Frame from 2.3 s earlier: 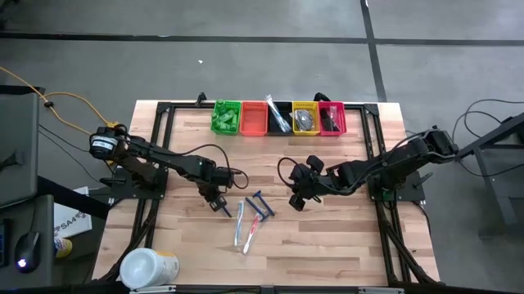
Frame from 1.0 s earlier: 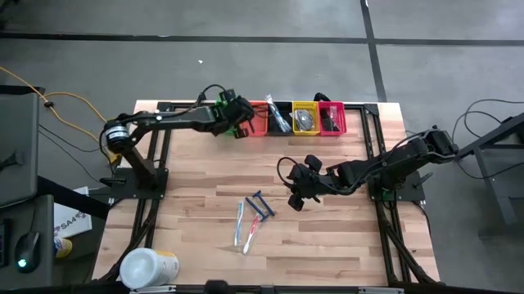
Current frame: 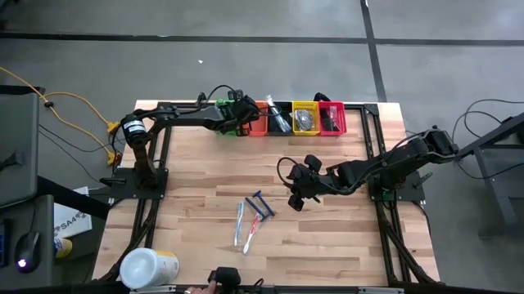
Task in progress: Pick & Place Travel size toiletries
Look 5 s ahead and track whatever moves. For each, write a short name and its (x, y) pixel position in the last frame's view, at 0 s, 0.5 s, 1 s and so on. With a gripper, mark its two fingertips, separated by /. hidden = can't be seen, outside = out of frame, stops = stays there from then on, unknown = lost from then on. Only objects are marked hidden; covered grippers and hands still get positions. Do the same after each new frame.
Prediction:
robot's left gripper: (245, 106)/(245, 110) (246, 105)/(247, 113) (234, 118)/(238, 127) (226, 165)/(231, 173) (233, 195)/(240, 201) (236, 203)/(244, 208) (237, 208)/(245, 213) (234, 214)/(241, 219) (233, 223)/(236, 225) (234, 209)/(236, 212) (234, 193)/(236, 196)
robot's right gripper: (285, 184)/(287, 179) (285, 184)/(287, 179) (285, 185)/(288, 180) (286, 185)/(288, 180) (286, 187)/(288, 182) (288, 191)/(290, 185) stops

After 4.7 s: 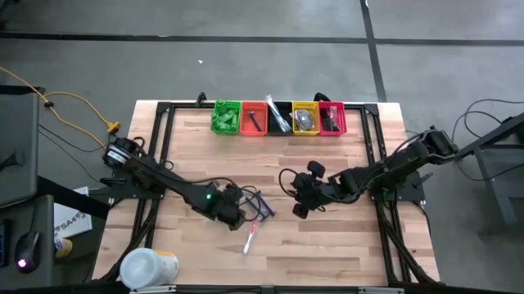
wrapped blue toothbrush: hidden hidden (252, 168) (267, 149) (270, 151) (273, 151) (276, 150) (287, 152) (291, 139) (293, 123) (284, 110)
robot's left gripper: (233, 202)/(235, 205) (236, 187)/(238, 190) (255, 160)/(257, 162) (276, 145)/(277, 148) (281, 147)/(282, 150) (286, 149)/(286, 153) (287, 152)/(287, 155) (283, 145)/(283, 158) (251, 132)/(254, 149) (230, 128)/(235, 144) (221, 129)/(226, 144)
robot's right gripper: (289, 190)/(291, 185) (285, 197)/(286, 192) (283, 195)/(285, 189) (284, 176)/(287, 171) (279, 164)/(282, 157) (275, 159)/(279, 146) (276, 154)/(277, 151) (277, 153)/(277, 152) (287, 139)/(288, 138) (292, 119)/(292, 118) (278, 105)/(278, 105)

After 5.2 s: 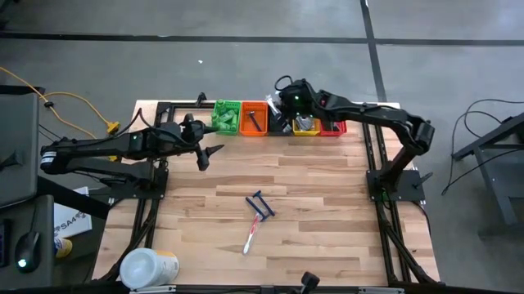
robot's left gripper: (218, 129)/(224, 144) (219, 131)/(224, 147) (219, 131)/(224, 146) (219, 131)/(225, 146) (219, 131)/(225, 146) (220, 132)/(225, 147) (219, 133)/(224, 148) (217, 134)/(223, 148) (213, 140)/(220, 150) (217, 147)/(225, 157) (217, 148)/(225, 158)
robot's right gripper: (277, 106)/(278, 105) (278, 106)/(279, 106) (279, 105)/(279, 104) (275, 109)/(275, 108) (276, 105)/(276, 105) (277, 111)/(278, 109) (276, 112)/(277, 110) (282, 126)/(283, 124) (286, 163)/(288, 160) (289, 182)/(291, 179) (294, 199)/(296, 196)

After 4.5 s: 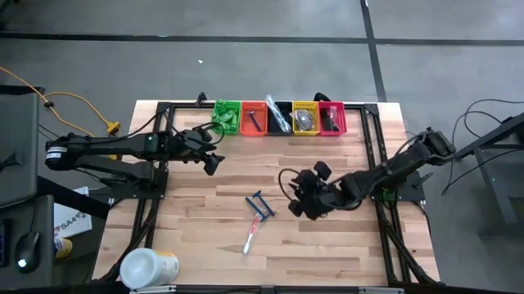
robot's left gripper: (217, 147)/(225, 157) (217, 148)/(225, 158) (217, 150)/(226, 159) (223, 156)/(232, 165) (231, 175)/(241, 182) (244, 200)/(254, 210) (248, 219)/(259, 229) (246, 227)/(257, 236) (242, 229)/(254, 238) (241, 235)/(246, 241) (242, 235)/(244, 236)
robot's right gripper: (289, 182)/(291, 179) (294, 199)/(296, 196) (295, 201)/(296, 198) (297, 205)/(299, 202) (296, 184)/(298, 181) (302, 183)/(304, 181) (304, 195)/(306, 192) (304, 198)/(306, 195) stops

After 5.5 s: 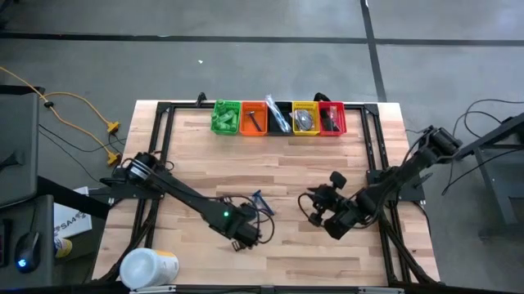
wrapped red toothbrush: hidden (271, 163) (282, 117) (280, 102) (278, 97) (277, 101) (275, 107) (273, 112) stops
blue disposable razor: (256, 205) (251, 185) stops
robot's left gripper: (237, 221)/(238, 223) (261, 161)/(262, 163) (278, 124)/(279, 126) (279, 99)/(280, 100) (279, 100)/(280, 101) (277, 102)/(279, 103) (274, 110)/(276, 111) (274, 114)/(278, 117) (265, 112)/(270, 116) stops
robot's right gripper: (305, 193)/(307, 190) (307, 174)/(309, 172) (307, 174)/(310, 172) (308, 169)/(310, 166) (308, 165)/(310, 163) (307, 165)/(310, 163) (307, 165)/(310, 163) (306, 168)/(309, 165) stops

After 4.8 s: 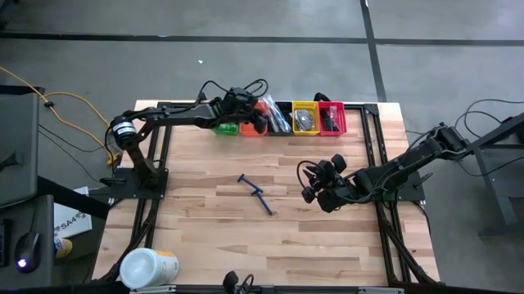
robot's left gripper: (263, 112)/(268, 116) (263, 113)/(268, 118) (260, 112)/(265, 118) (255, 124)/(259, 132) (227, 147)/(231, 155) (226, 161)/(229, 169) stops
robot's right gripper: (304, 169)/(306, 167) (304, 169)/(307, 167) (303, 170)/(305, 168) (295, 168)/(297, 165) (278, 178)/(280, 175) (266, 186)/(269, 180) (255, 191)/(258, 182) (249, 184)/(253, 176) (248, 187)/(252, 179) (252, 187)/(255, 181) (253, 184)/(253, 183)

